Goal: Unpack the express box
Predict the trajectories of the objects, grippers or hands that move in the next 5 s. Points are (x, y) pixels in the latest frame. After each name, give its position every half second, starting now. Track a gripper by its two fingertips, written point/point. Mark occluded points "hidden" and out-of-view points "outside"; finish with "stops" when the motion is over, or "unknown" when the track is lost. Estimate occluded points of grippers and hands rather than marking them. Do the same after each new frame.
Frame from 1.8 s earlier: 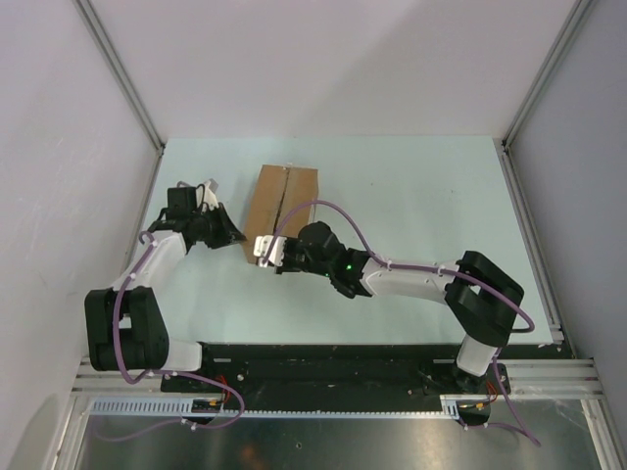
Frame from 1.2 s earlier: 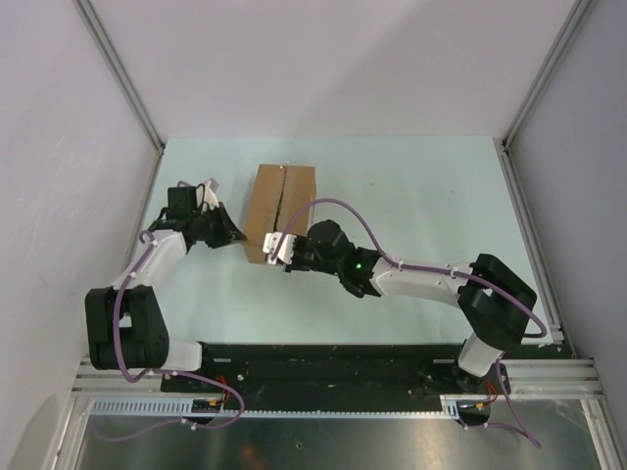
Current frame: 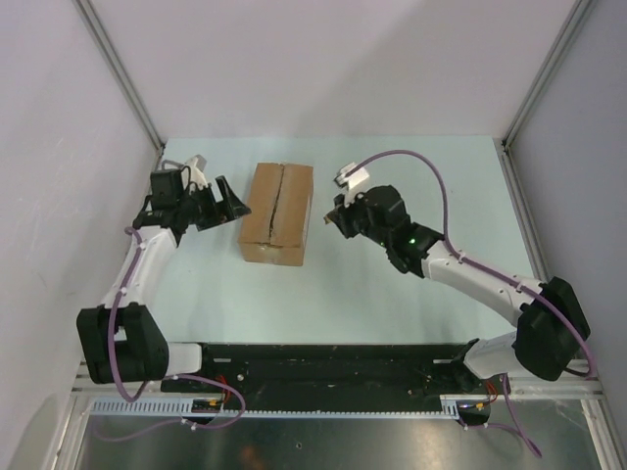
yellow utility knife: (335, 215) (335, 219) (331, 220) (328, 218) (328, 213) (334, 207) (349, 193) (387, 204) (400, 226) (407, 237) (424, 235)
robot's left gripper: (225, 218)/(248, 210) (251, 212)/(271, 212) (299, 227)/(307, 234) (308, 231)/(308, 231) (311, 235)/(311, 235) (312, 236)/(312, 236) (304, 234)/(308, 240) (217, 220)/(242, 207) (215, 237)/(236, 215) (223, 246)/(236, 217) (230, 248)/(242, 217)
robot's right gripper: (330, 214)/(333, 212) (338, 216)/(340, 216) (321, 216)/(322, 215) (319, 217)/(320, 216) (320, 209)/(321, 208) (325, 209)/(326, 208) (342, 188)/(344, 187) (387, 200)/(389, 201) (397, 224)/(402, 225) (392, 234)/(410, 241) (360, 216)/(384, 218)

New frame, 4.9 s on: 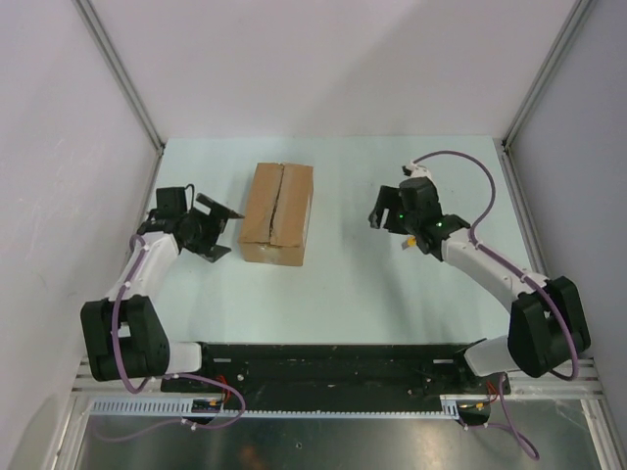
robot's left gripper: (229, 247)/(241, 217) (245, 246)/(248, 212) (236, 234)/(246, 203) (229, 219)/(249, 202) (237, 228)/(256, 215) (239, 231)/(256, 219) (241, 232)/(257, 220) (245, 236)/(259, 221) stops
robot's right gripper: (370, 217)/(394, 221) (281, 227)/(308, 209) (264, 217)/(293, 199) (267, 206)/(298, 197) (276, 207)/(305, 201) (281, 210)/(312, 205) (280, 211)/(310, 208) (285, 210)/(313, 207) (284, 200)/(314, 194) (301, 186)/(332, 182) (272, 192)/(304, 184)

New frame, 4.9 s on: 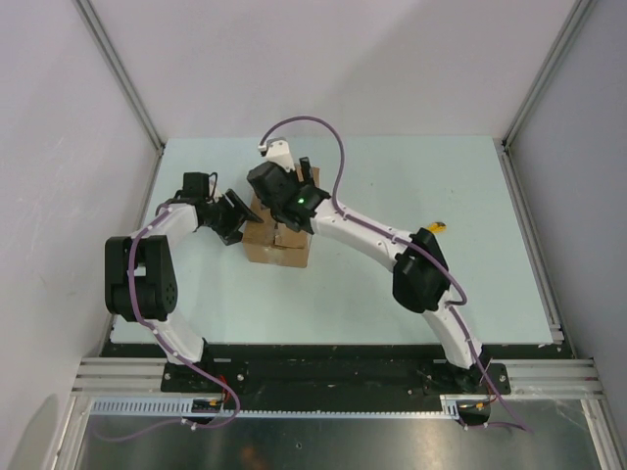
robot's left gripper: (248, 237)/(260, 222) (247, 238)/(261, 222) (247, 238)/(261, 222) (247, 238)/(261, 222) (246, 239)/(260, 222) (245, 239)/(260, 222) (245, 240)/(260, 223) (245, 237)/(263, 221) (246, 232)/(264, 217) (244, 205)/(269, 198) (244, 202)/(277, 201)
robot's right gripper: (274, 190)/(306, 182) (279, 205)/(308, 194) (285, 205)/(313, 193) (300, 187)/(330, 178) (316, 196)/(347, 188) (321, 207)/(350, 200) (325, 208)/(354, 203) (289, 182)/(320, 173) (307, 205)/(336, 199) (312, 208)/(320, 207) (315, 209)/(316, 209)

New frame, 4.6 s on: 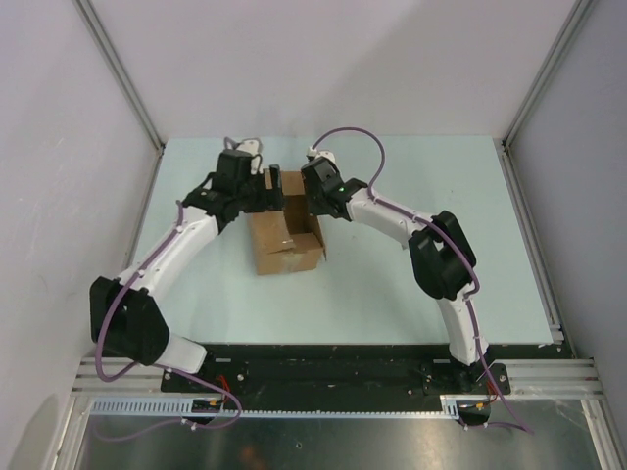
robot's left gripper: (253, 200)/(283, 199) (242, 207)/(276, 207) (248, 215)/(281, 215) (246, 223)/(278, 219) (219, 209)/(251, 199) (206, 235)/(237, 225) (222, 241)/(250, 232) (219, 226)/(240, 215) (227, 206)/(250, 197) (240, 234)/(260, 228) (254, 235)/(254, 235)

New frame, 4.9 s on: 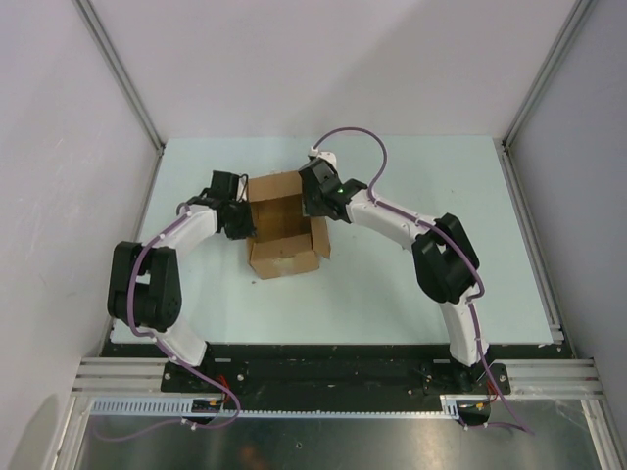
brown cardboard box: (285, 224) (291, 219) (300, 225) (302, 235) (301, 232) (305, 238) (306, 242) (300, 245) (284, 247) (293, 223) (288, 224)
robot's left gripper: (254, 235)/(254, 235) (260, 229)/(260, 229) (265, 231)/(265, 231) (266, 241)/(266, 241) (267, 238)/(267, 238) (269, 246)/(269, 246) (269, 248)/(269, 248) (269, 247)/(269, 247) (250, 223)/(276, 223) (230, 215)/(261, 208) (235, 223)/(267, 221)
robot's right gripper: (308, 208)/(321, 208) (303, 179)/(322, 172) (291, 223)/(297, 219) (292, 220)/(297, 217) (290, 207)/(300, 201) (297, 182)/(318, 169) (306, 202)/(324, 181) (315, 208)/(321, 200) (323, 212)/(323, 212) (346, 219)/(346, 219) (342, 229)/(342, 229)

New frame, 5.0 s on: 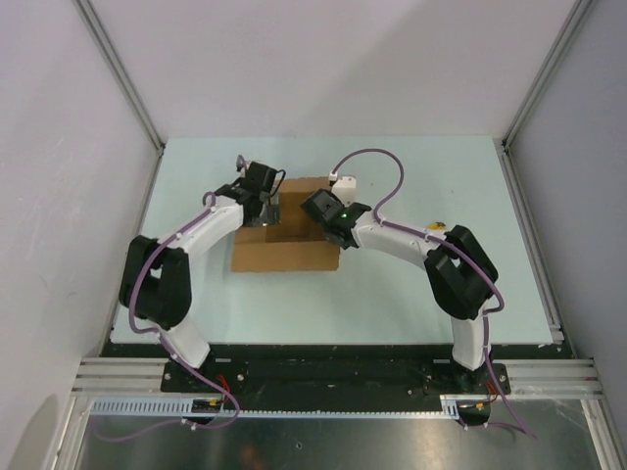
brown cardboard box: (287, 224) (286, 223) (285, 222) (285, 221) (285, 221) (285, 220) (284, 218) (285, 218) (287, 218) (292, 216) (299, 216)
yellow cylindrical item: hidden hidden hidden (248, 223) (248, 224) (249, 223) (249, 220) (250, 221) (250, 221) (253, 222) (261, 220)
robot's left gripper: (235, 222)/(267, 220) (231, 222)/(261, 226) (232, 219)/(260, 227) (225, 210)/(257, 211) (200, 233)/(228, 220) (202, 232)/(229, 219) (211, 204)/(239, 193) (223, 224)/(248, 216) (235, 227)/(243, 224) (244, 227)/(244, 227) (255, 229)/(255, 229)
robot's right gripper: (342, 229)/(342, 229) (342, 230)/(342, 230) (341, 230)/(341, 230) (340, 228)/(340, 228) (340, 228)/(340, 228) (341, 227)/(341, 227) (341, 226)/(341, 226) (341, 226)/(341, 226) (340, 226)/(341, 226) (325, 208)/(347, 209) (299, 215)/(315, 214)

